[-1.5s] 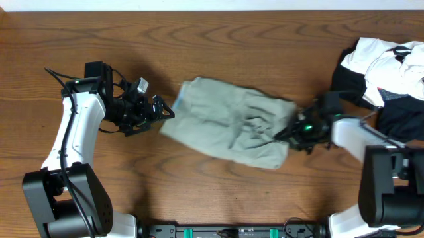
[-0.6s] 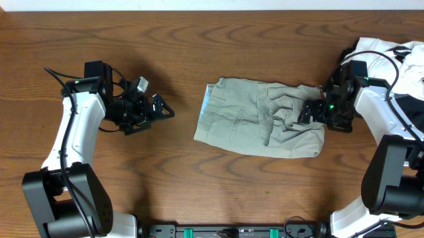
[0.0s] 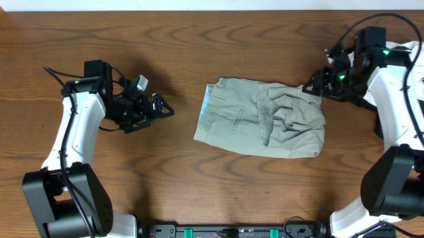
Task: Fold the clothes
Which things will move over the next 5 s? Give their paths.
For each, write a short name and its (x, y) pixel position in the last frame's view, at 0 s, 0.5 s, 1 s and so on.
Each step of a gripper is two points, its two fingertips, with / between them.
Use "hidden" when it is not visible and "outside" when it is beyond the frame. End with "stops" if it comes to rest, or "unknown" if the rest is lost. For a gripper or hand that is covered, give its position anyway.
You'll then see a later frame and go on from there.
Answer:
khaki shorts: (261, 118) (258, 120) (256, 121) (253, 123) (253, 123) (253, 123) (254, 123) (252, 123) (249, 124) (254, 126) (254, 130)
robot's left gripper: (151, 122)/(174, 113) (151, 120)/(173, 111) (151, 120)/(173, 111) (166, 117)/(187, 111) (181, 123)/(202, 118) (191, 126)/(209, 122) (207, 126)/(207, 125) (199, 126)/(199, 126) (197, 134)/(197, 133) (207, 130)/(207, 130) (206, 144)/(206, 143)
robot's right gripper: (303, 90)/(316, 93) (274, 118)/(278, 119) (267, 127)/(269, 128) (235, 102)/(254, 106) (246, 101)/(266, 107) (282, 96)/(304, 105) (282, 101)/(305, 109) (282, 105)/(305, 113) (285, 109)/(308, 117) (287, 111)/(310, 121) (287, 113)/(310, 123)

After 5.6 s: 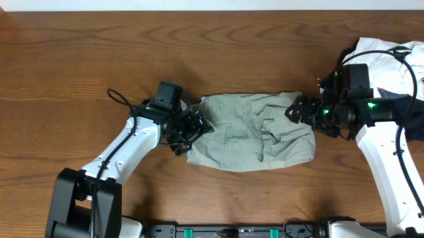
khaki shorts: (251, 132) (251, 132) (250, 132) (251, 132) (254, 132) (243, 132) (232, 131) (229, 126) (229, 119) (232, 120) (231, 123)
robot's left gripper: (193, 145)/(213, 130) (171, 132)/(196, 121) (180, 132)/(204, 124) (191, 133)/(212, 124) (207, 137)/(209, 136) (197, 138)/(197, 138) (187, 129)/(188, 129) (193, 123)/(193, 123) (220, 104)/(220, 103) (235, 107)/(236, 107) (238, 114)/(239, 114)
robot's right gripper: (287, 112)/(311, 122) (285, 119)/(309, 129) (284, 120)/(309, 131) (284, 120)/(309, 131) (284, 121)/(310, 131) (284, 120)/(310, 129) (279, 126)/(291, 129) (261, 133)/(272, 135) (245, 135)/(258, 137) (240, 136)/(255, 138) (239, 135)/(254, 138)

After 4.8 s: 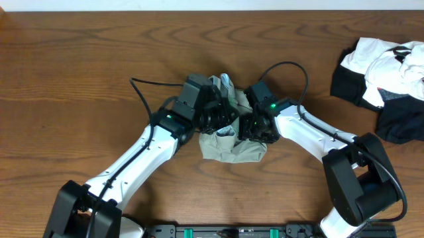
khaki shorts: (232, 123) (231, 124) (230, 125) (235, 125) (239, 125) (239, 125) (239, 125) (239, 125) (243, 126) (248, 128) (250, 130)
robot's left gripper: (238, 113)/(239, 113) (239, 120)/(239, 119) (227, 123)/(248, 114) (242, 118)/(264, 111) (249, 106)/(272, 103) (190, 105)/(212, 93) (166, 124)/(187, 105) (167, 128)/(188, 109) stops
robot's right gripper: (239, 135)/(255, 138) (238, 134)/(253, 138) (242, 136)/(258, 140) (256, 127)/(278, 132) (259, 121)/(282, 127) (242, 109)/(259, 112) (218, 119)/(218, 119) (243, 140)/(244, 140) (251, 143)/(251, 143) (263, 127)/(267, 128) (237, 97)/(245, 98)

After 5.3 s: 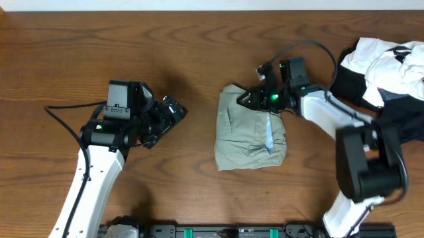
robot's left gripper: (166, 129)/(187, 110) (165, 129)/(187, 111) (165, 129)/(187, 111) (165, 131)/(187, 113) (165, 132)/(187, 114) (165, 132)/(187, 114) (165, 132)/(187, 114) (165, 132)/(187, 115) (172, 129)/(195, 118) (189, 133)/(213, 126) (196, 135)/(219, 129)
robot's right gripper: (239, 101)/(245, 103) (249, 99)/(252, 101) (241, 117)/(243, 117) (239, 148)/(244, 148) (253, 151)/(257, 154) (252, 114)/(259, 114) (246, 103)/(257, 105) (246, 106)/(253, 110) (269, 88)/(274, 85) (289, 109)/(312, 122) (307, 141)/(339, 155)

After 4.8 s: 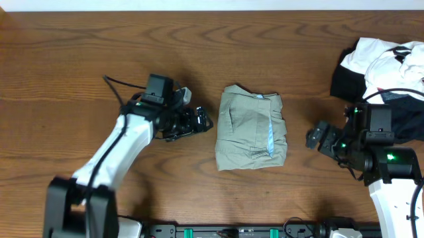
khaki shorts: (250, 130) (250, 130) (250, 130) (250, 130) (251, 125) (248, 109) (212, 73) (154, 42) (144, 32) (136, 35) (131, 34)
robot's left gripper: (189, 131)/(213, 125) (210, 135)/(231, 131) (215, 135)/(236, 132) (220, 135)/(235, 133) (228, 128)/(229, 128) (230, 113)/(230, 112) (188, 79)/(188, 78) (145, 55)/(146, 55) (142, 51)/(142, 51) (135, 57)/(135, 57) (130, 57)/(131, 45)
robot's right gripper: (308, 133)/(339, 148) (307, 145)/(339, 158) (306, 147)/(338, 161) (305, 147)/(337, 160) (305, 147)/(337, 160) (305, 147)/(337, 161) (305, 148)/(337, 161) (301, 149)/(332, 162) stops

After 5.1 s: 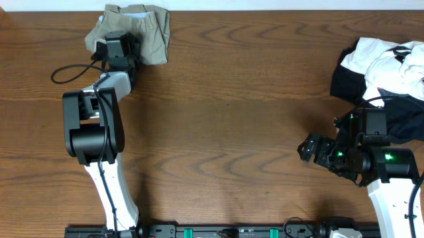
robot's left gripper: (128, 58)/(131, 36) (128, 63)/(138, 38) outside (128, 32)/(128, 32) (136, 3)/(137, 3) (152, 24)/(153, 23) (146, 10)/(147, 10) (107, 1)/(107, 1) (111, 22)/(115, 20) outside (110, 16)/(139, 18)
robot's right gripper: (299, 148)/(330, 162) (299, 147)/(330, 160) (299, 144)/(330, 157) (299, 145)/(330, 158) (298, 147)/(329, 160) (297, 148)/(327, 161) (296, 150)/(327, 164) (296, 146)/(326, 159) (296, 146)/(326, 159) (293, 135)/(320, 147) (304, 137)/(333, 148)

